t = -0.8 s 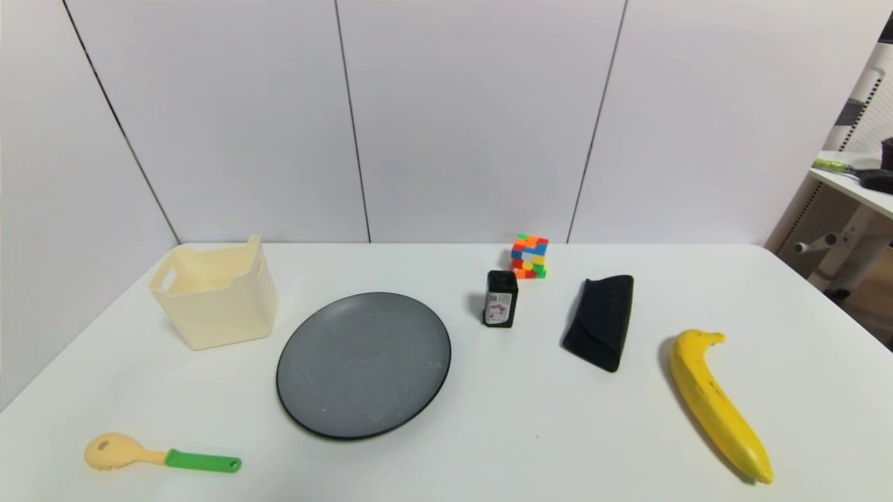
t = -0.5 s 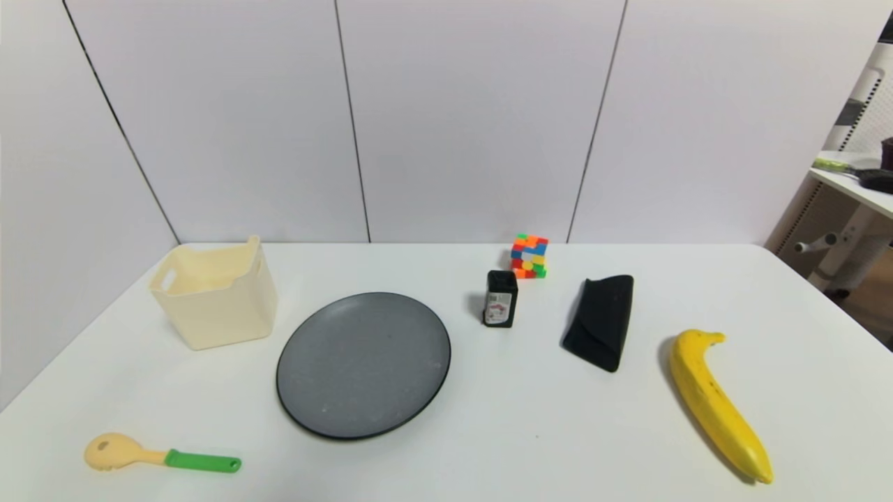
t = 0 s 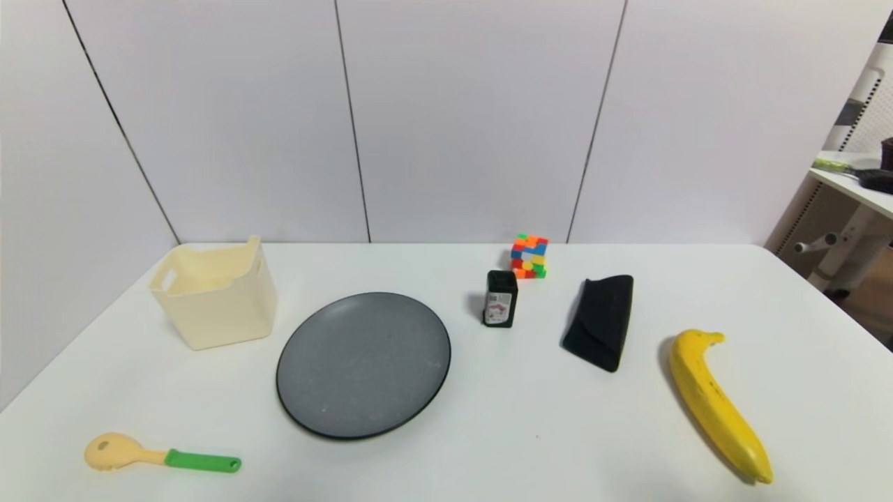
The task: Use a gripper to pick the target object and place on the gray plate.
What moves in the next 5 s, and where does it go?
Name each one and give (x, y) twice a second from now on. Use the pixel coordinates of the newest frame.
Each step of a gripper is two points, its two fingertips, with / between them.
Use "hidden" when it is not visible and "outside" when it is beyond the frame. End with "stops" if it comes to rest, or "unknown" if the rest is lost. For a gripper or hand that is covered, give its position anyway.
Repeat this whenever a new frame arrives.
yellow banana: (716, 404) (716, 404) (716, 404) (716, 404) (718, 405) (724, 405) (680, 357) (596, 310) (489, 312) (382, 313) (348, 319)
robot's right gripper: outside (868, 105)/outside (698, 300)/(762, 280) (689, 388)/(754, 371) (684, 406)/(748, 390) (699, 406)/(722, 399) (687, 373)/(702, 368) (549, 301)/(558, 290) (391, 295)/(401, 282) (339, 329)/(348, 314) (347, 358)/(363, 321)

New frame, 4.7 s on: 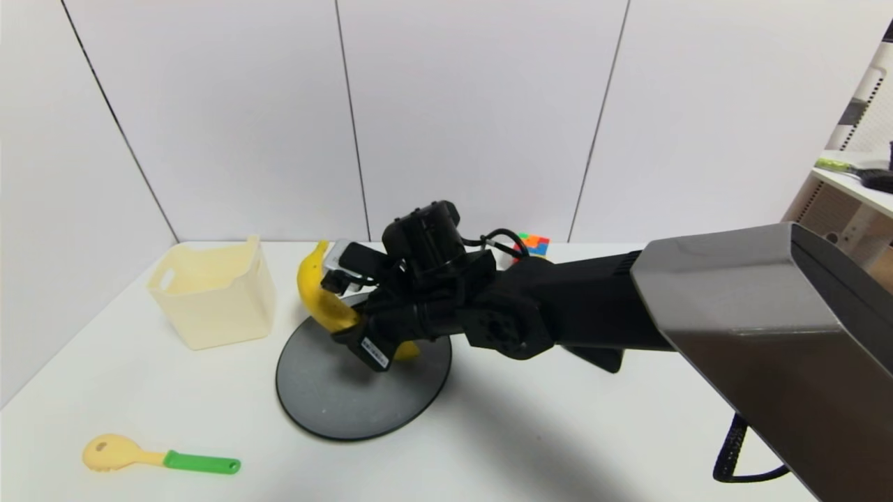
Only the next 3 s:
yellow banana: (346, 314) (349, 321) (353, 329) (356, 336) stops
robot's right gripper: (335, 334)/(343, 319) (348, 359)/(368, 314) (415, 232)/(454, 177) (722, 248)/(773, 181) (862, 485)/outside outside outside

